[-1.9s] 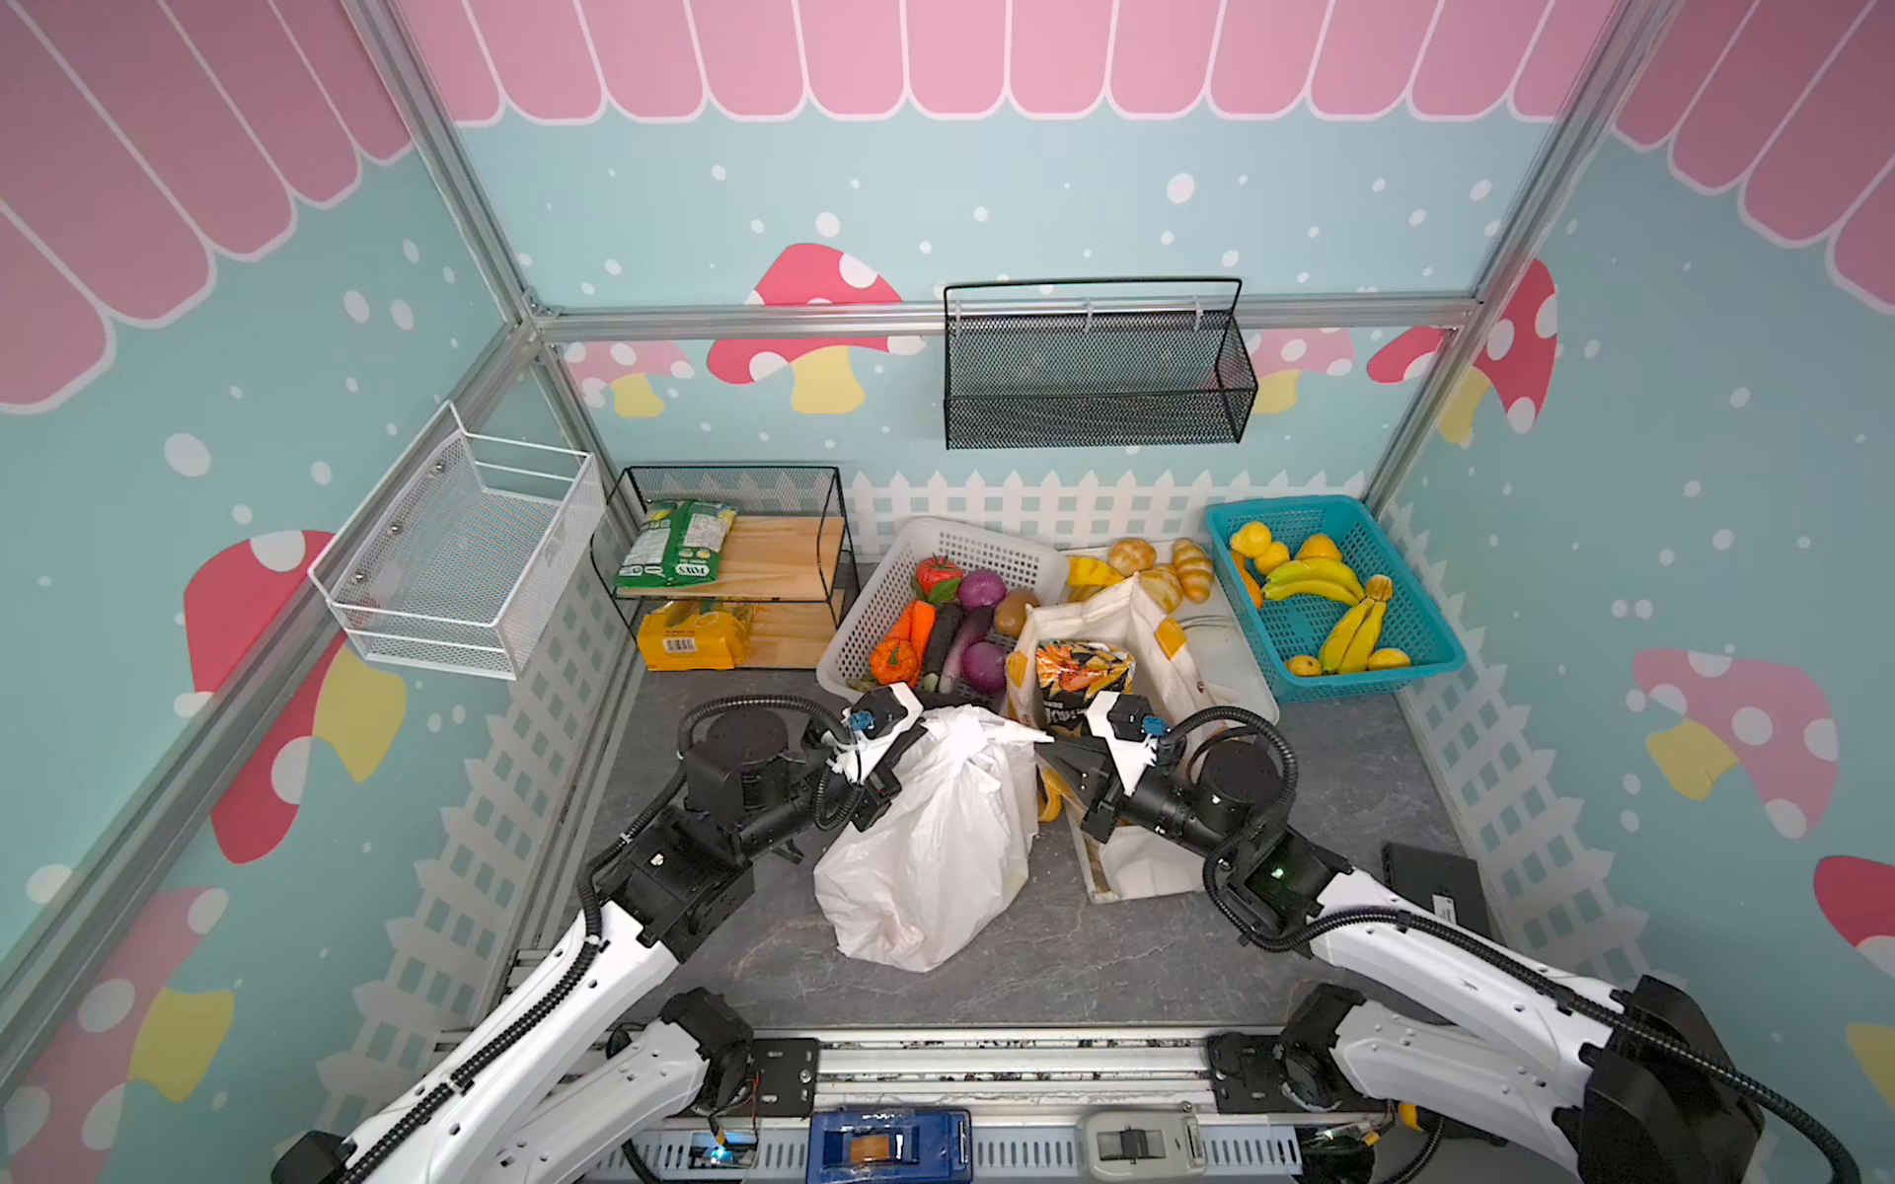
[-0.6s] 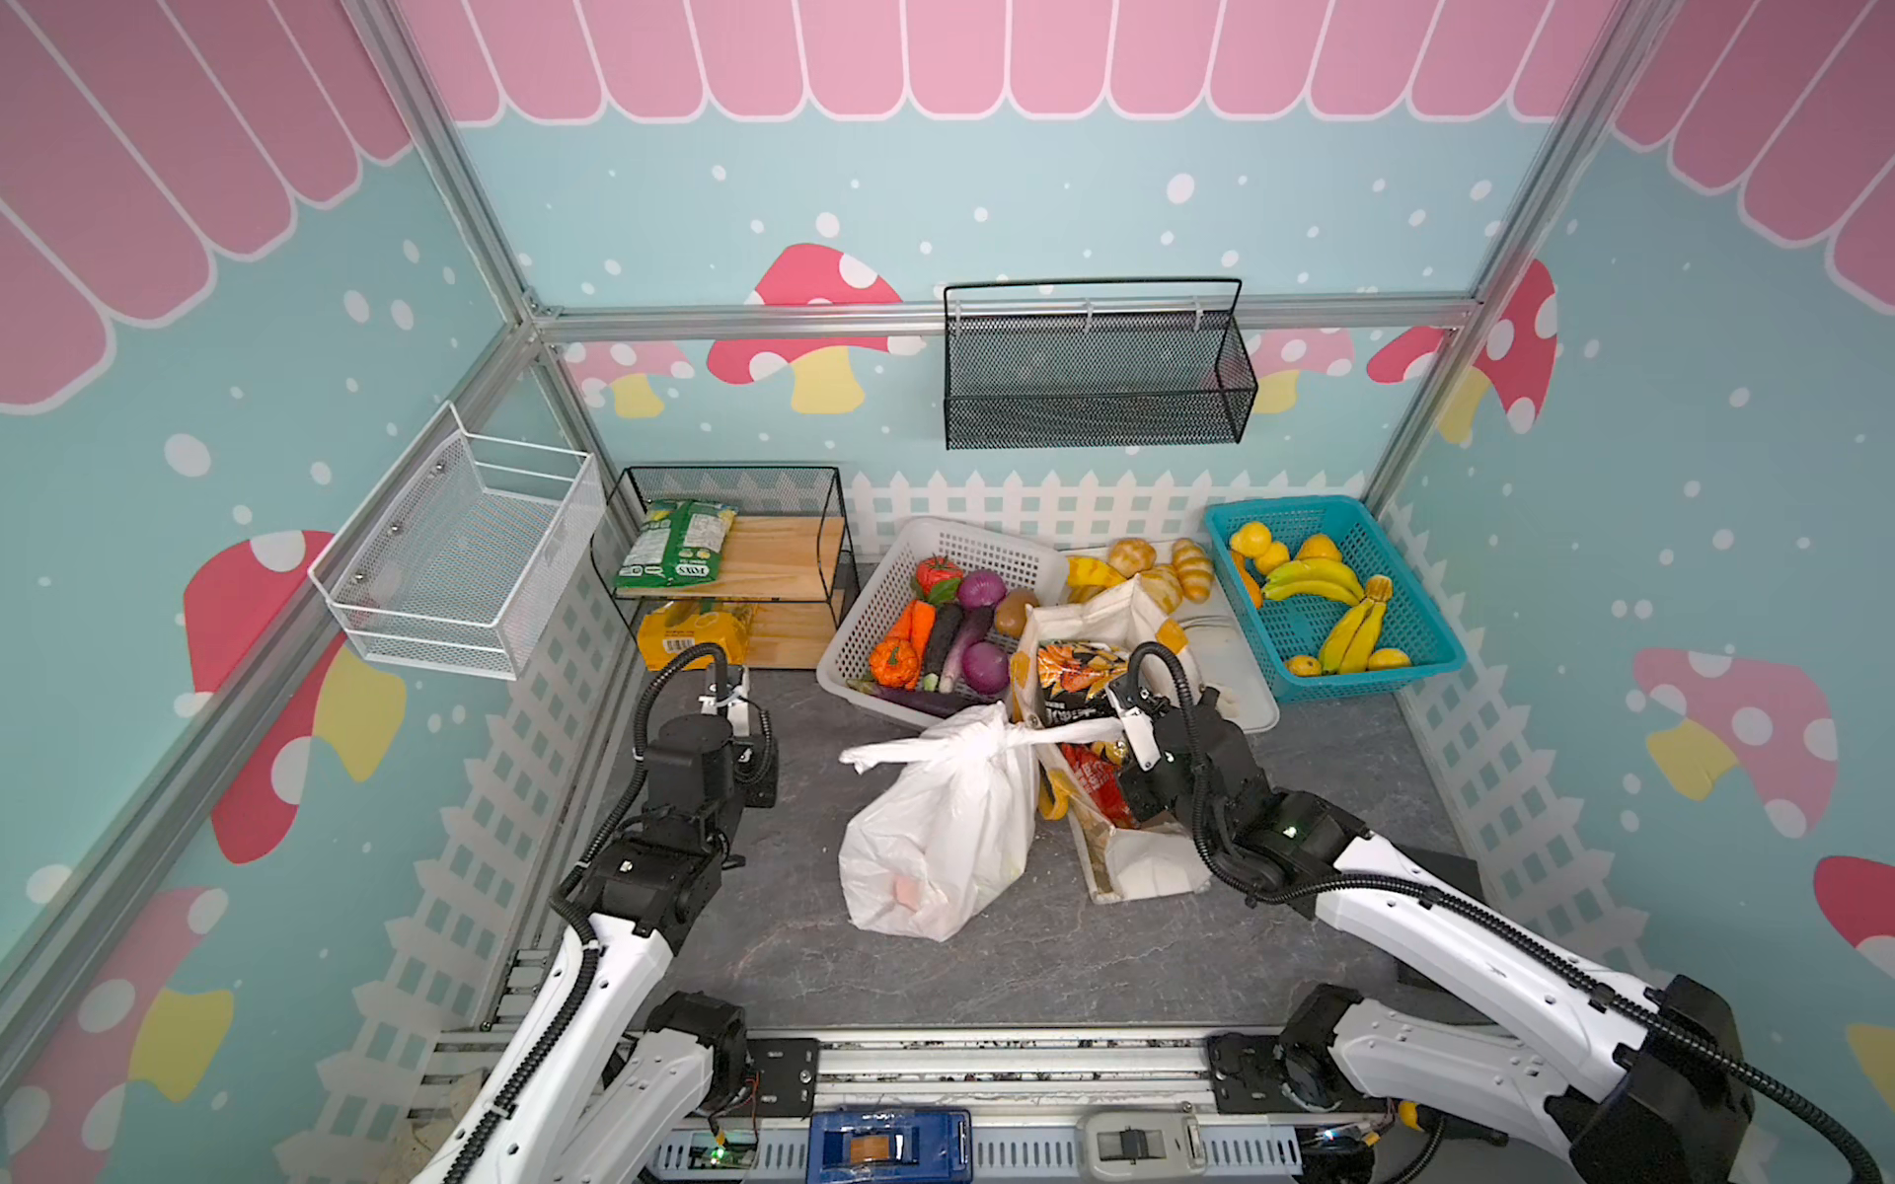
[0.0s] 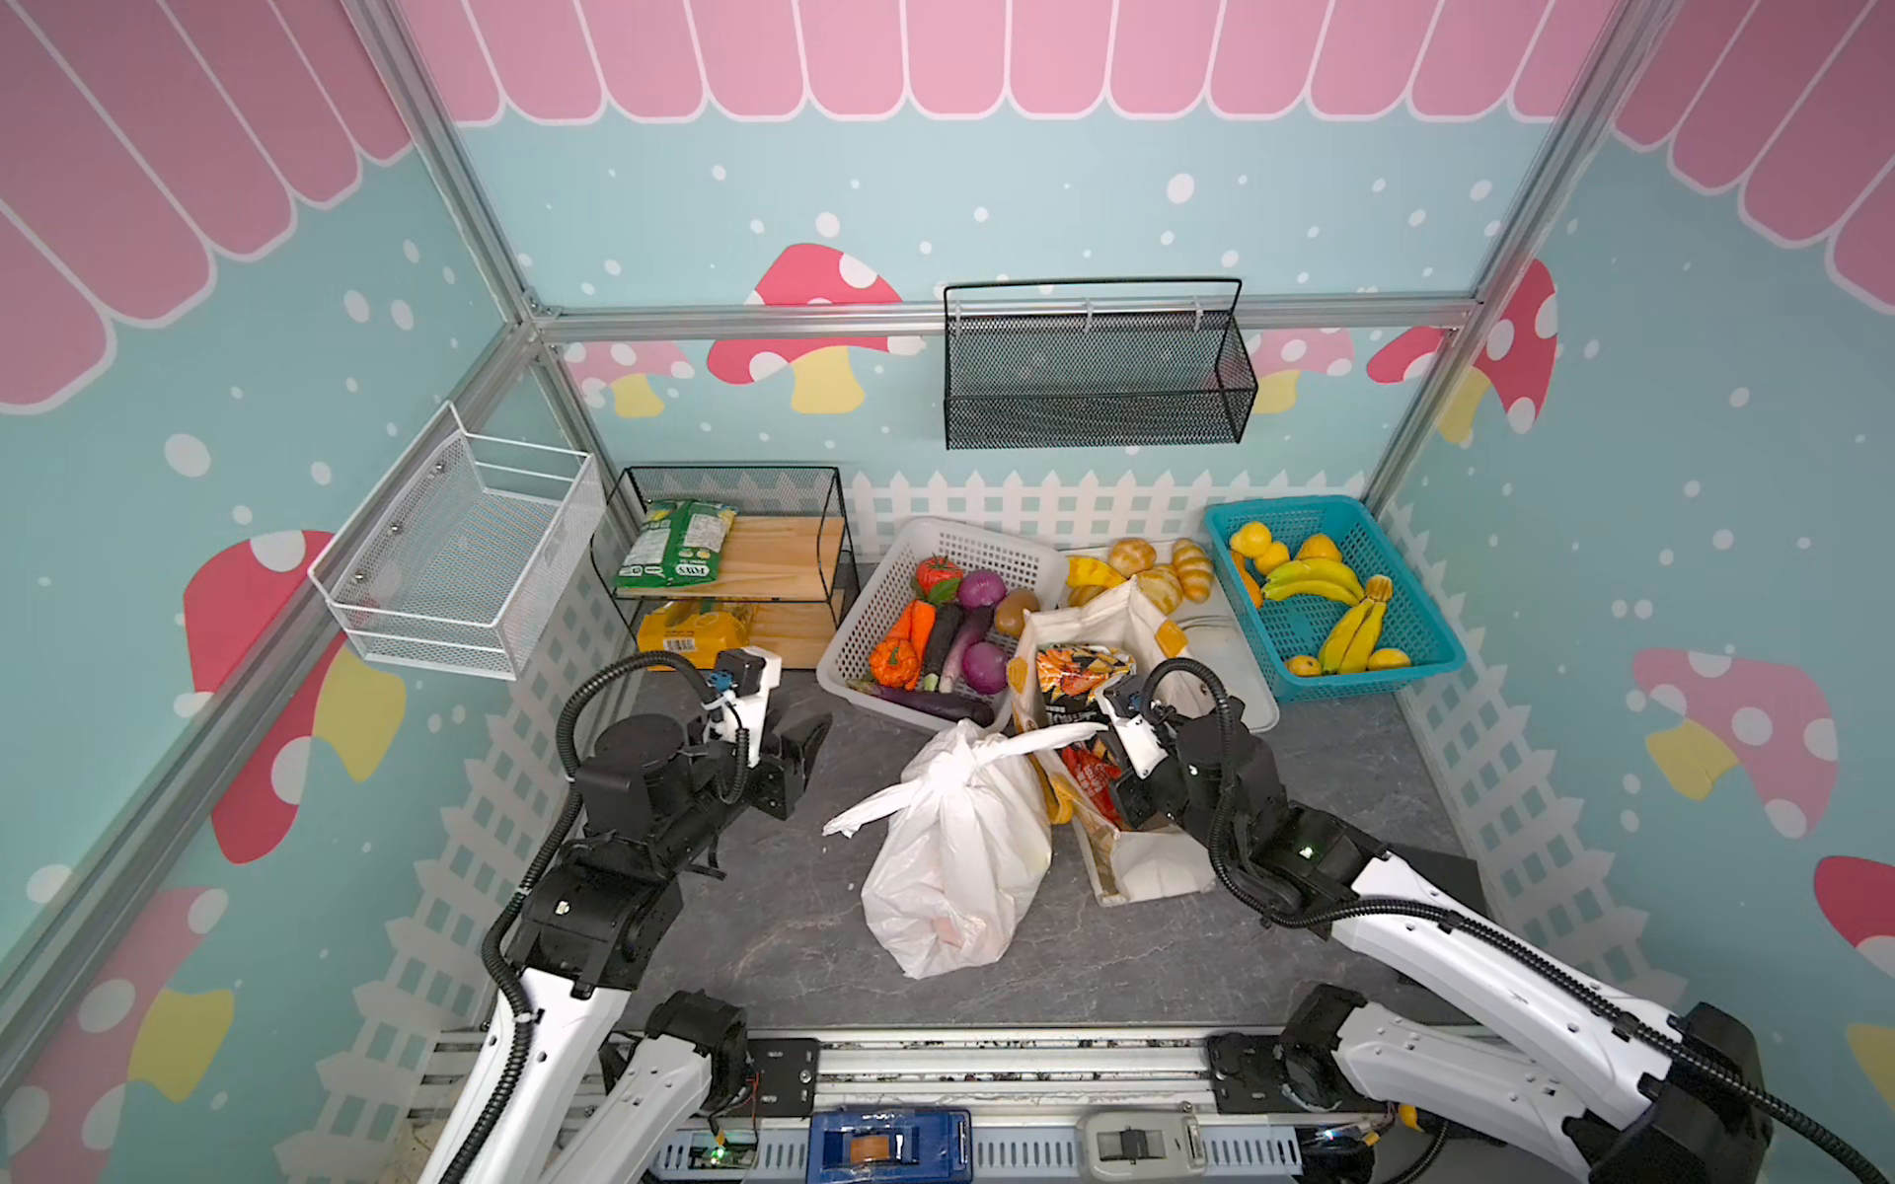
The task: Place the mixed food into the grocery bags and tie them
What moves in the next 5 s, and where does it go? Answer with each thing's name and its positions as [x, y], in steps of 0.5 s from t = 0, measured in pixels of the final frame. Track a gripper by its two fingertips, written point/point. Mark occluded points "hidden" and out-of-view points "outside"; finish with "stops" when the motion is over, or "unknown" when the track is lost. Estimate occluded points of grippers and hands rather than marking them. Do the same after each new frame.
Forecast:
white plastic bag: [959, 847] [959, 847] [947, 838] [939, 832] [939, 832] [941, 834] [926, 809] [1010, 704] [1084, 668] [1140, 666] [1152, 731]
robot's left gripper: [792, 701]/[829, 718] [850, 784]/[876, 827] [849, 785]/[850, 786] [812, 757]/[839, 776] [832, 723]/[892, 762] [913, 755]/[962, 796] [917, 757]/[919, 758] [965, 617]/[966, 618] [1094, 579]/[1095, 579] [1134, 621]/[1135, 621] [1148, 764]/[1149, 765]
robot's right gripper: [1099, 733]/[1101, 732] [1094, 733]/[1096, 732] [1097, 738]/[1099, 737] [1101, 743]/[1114, 733] [1061, 744]/[1095, 705] [1073, 738]/[1115, 696] [1113, 718]/[1167, 686] [1192, 683]/[1266, 671] [1198, 713]/[1217, 711] [1215, 706]/[1218, 705] [1238, 694]/[1241, 694]

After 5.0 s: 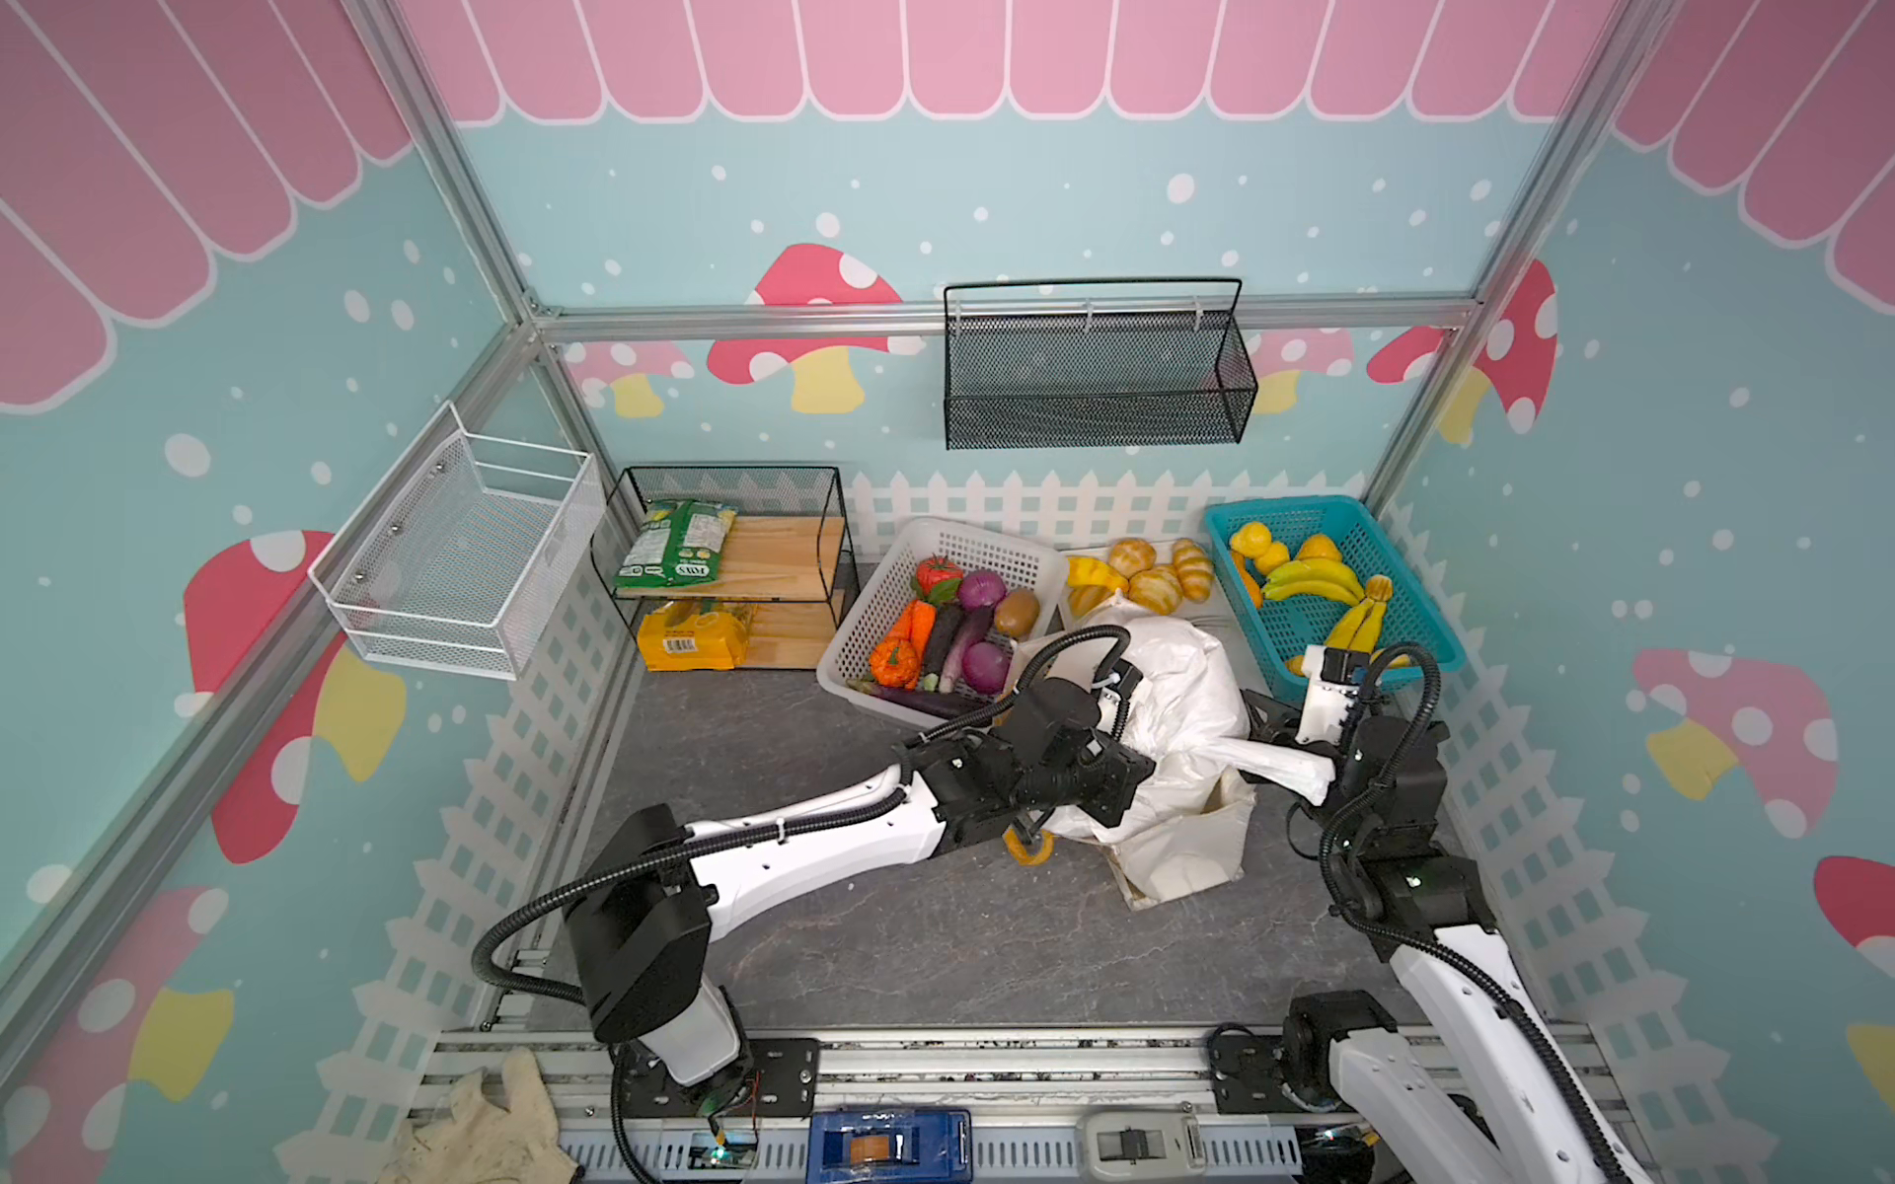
white plastic bag: [1152, 731] [1141, 731] [1128, 738] [1137, 757] [1142, 759] [1144, 757] [1145, 756] [1135, 763] [1129, 770] stops
robot's left gripper: [1148, 764]/[1149, 765] [1110, 746]/[1149, 780] [1111, 630]/[1166, 671] [1140, 707]/[1177, 740] [1169, 725]/[1206, 762] [1119, 701]/[1173, 748] [1012, 781]/[1051, 794] [1033, 781]/[1041, 782] [1022, 756]/[1022, 756] stops
robot's right gripper: [1238, 694]/[1241, 694] [1229, 692]/[1232, 692] [1225, 691]/[1228, 691] [1242, 688]/[1244, 689] [1254, 692]/[1256, 693] [1254, 693]/[1256, 694] [1248, 692]/[1251, 693] [1247, 694]/[1249, 694] [1237, 705]/[1267, 704] [1161, 696]/[1199, 676] [1103, 775]/[1125, 762]

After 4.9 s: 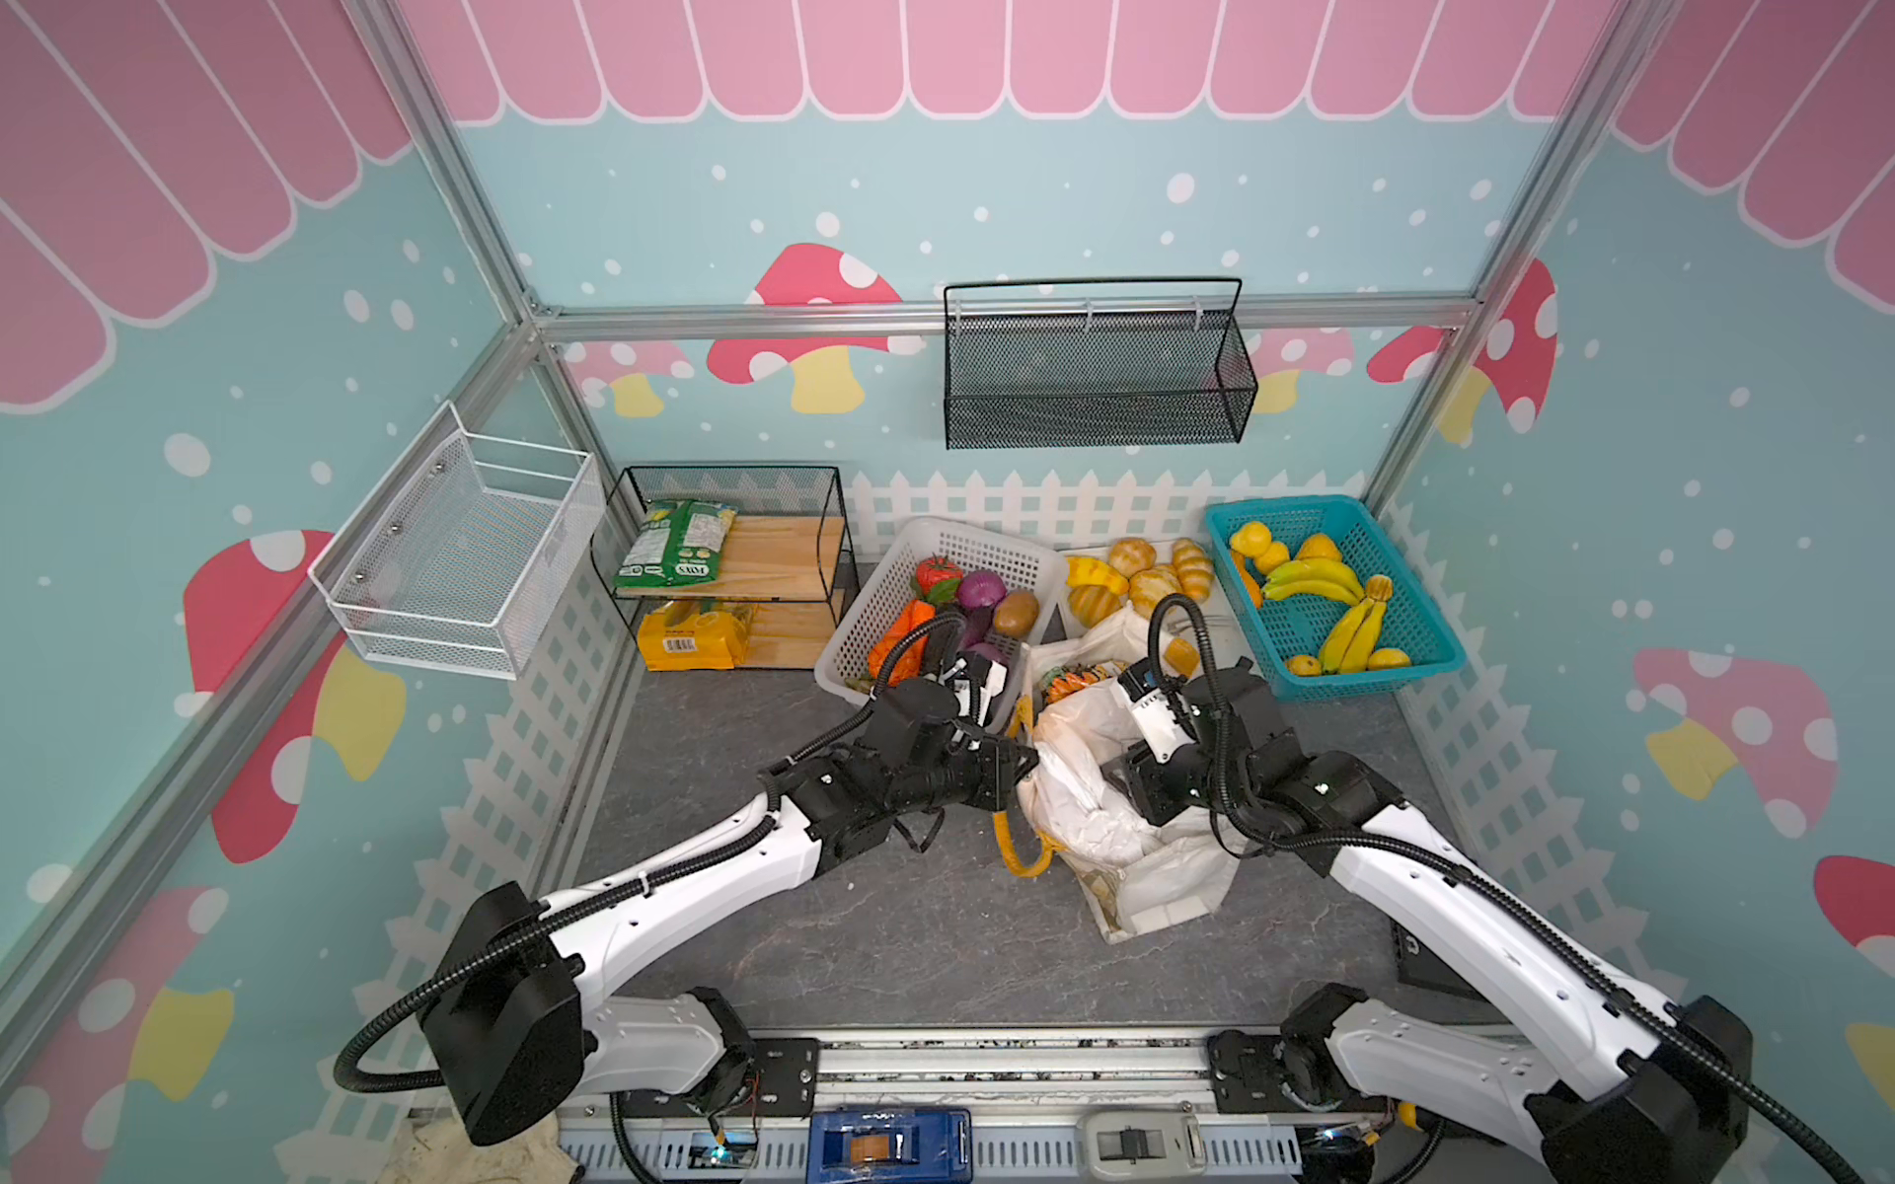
canvas tote with yellow handles: [1137, 776] [1139, 778] [1144, 778] [1148, 780] [1147, 781] [1145, 783] [1142, 787] [1140, 790] [1110, 788] [1097, 785] [1095, 784]
robot's left gripper: [1035, 758]/[1036, 758] [1042, 763]/[1042, 763] [1047, 761]/[1047, 762] [1049, 766]/[1050, 766] [1046, 767]/[1046, 767] [1046, 766]/[1046, 766] [1052, 765]/[1053, 765] [1035, 768]/[1036, 768] [999, 735]/[999, 735] [965, 708]/[998, 709] [776, 648]/[854, 638]
robot's right gripper: [1104, 771]/[1129, 755] [1097, 788]/[1120, 777] [1169, 670]/[1217, 657] [1197, 694]/[1232, 688] [1168, 719]/[1200, 709] [1172, 828]/[1196, 821] [1140, 837]/[1179, 824] [1180, 705]/[1240, 690] [1143, 707]/[1193, 693] [1220, 631]/[1300, 629] [1304, 677]/[1387, 697]

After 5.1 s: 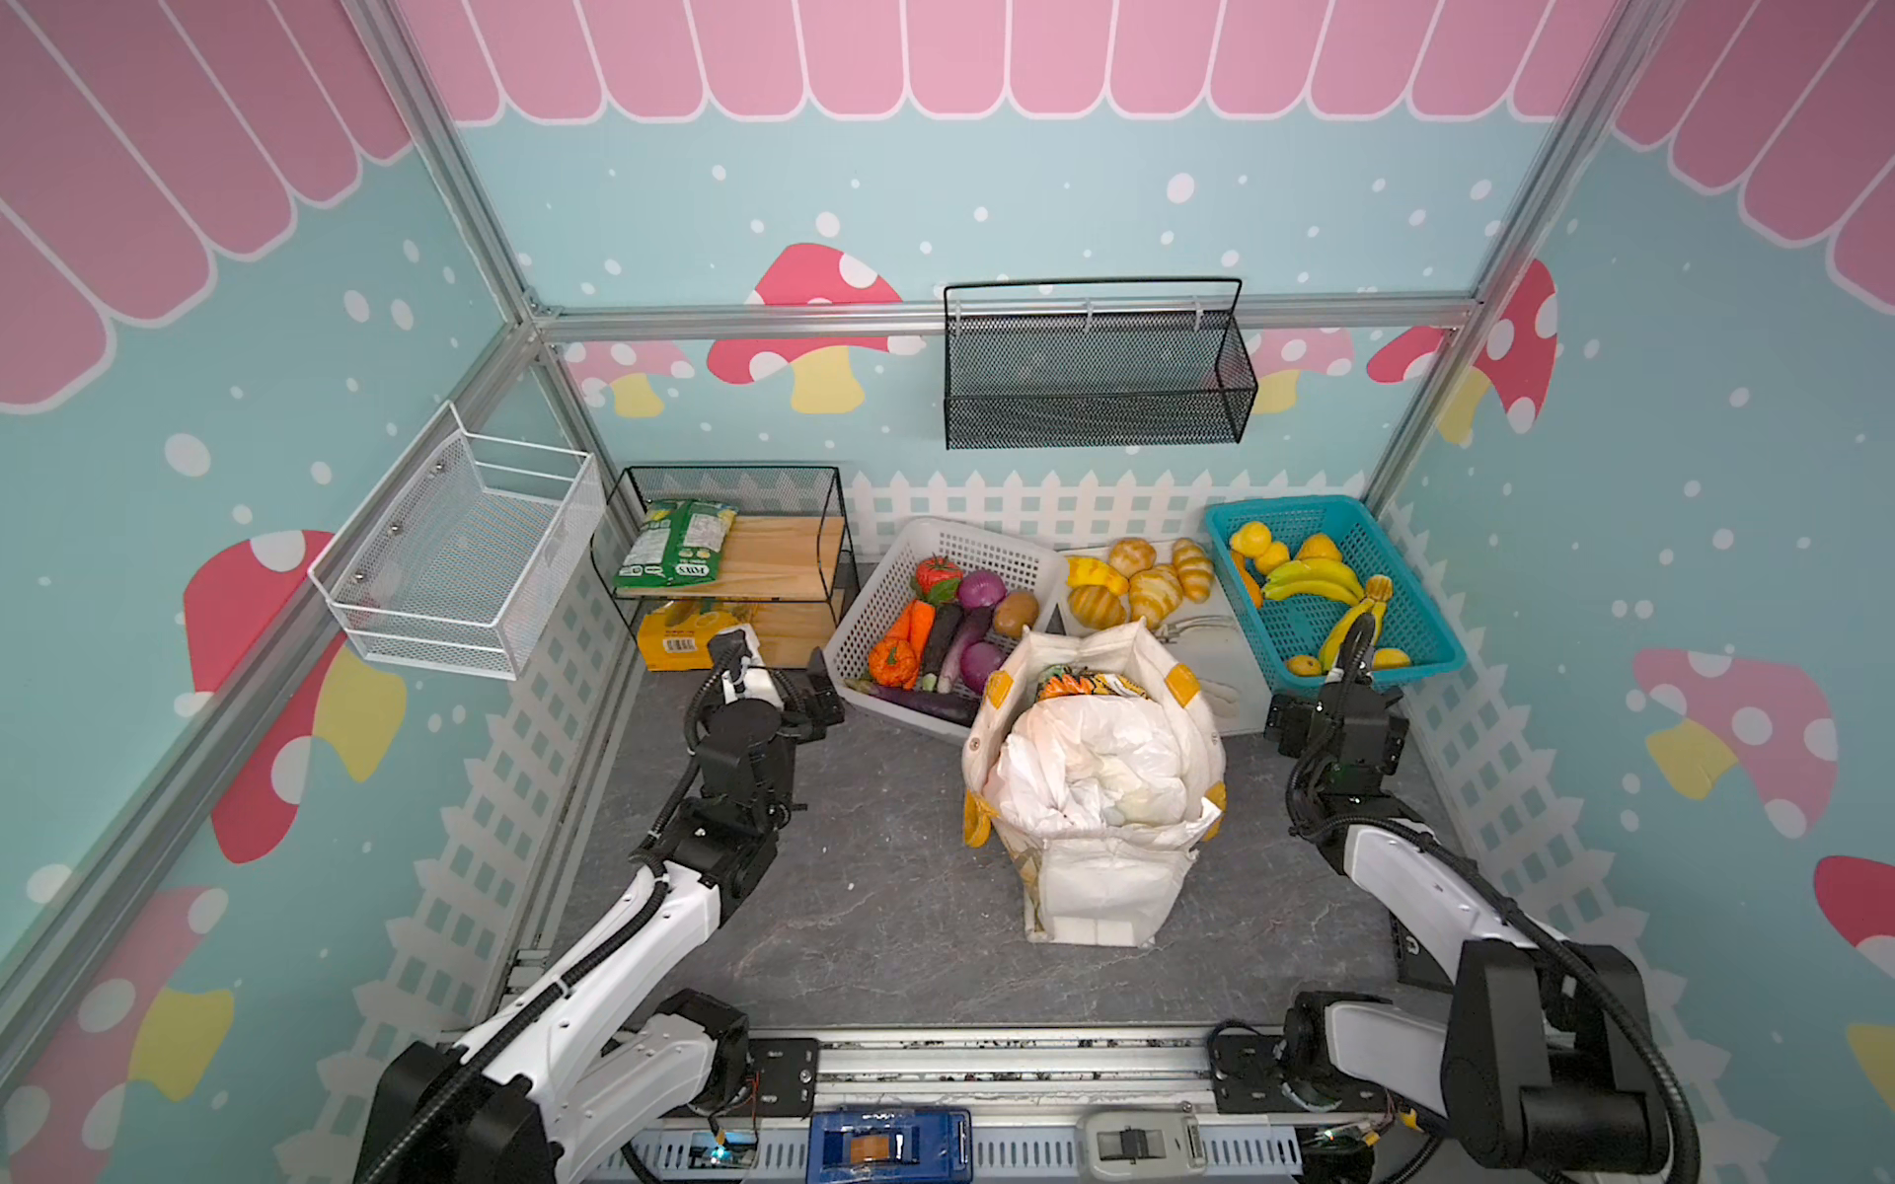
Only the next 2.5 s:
robot's left gripper: [738, 669]/[818, 652] [713, 715]/[788, 700] stops
robot's right gripper: [1293, 694]/[1374, 713] [1255, 724]/[1332, 735] [1247, 727]/[1324, 734] [1242, 718]/[1320, 724] stops

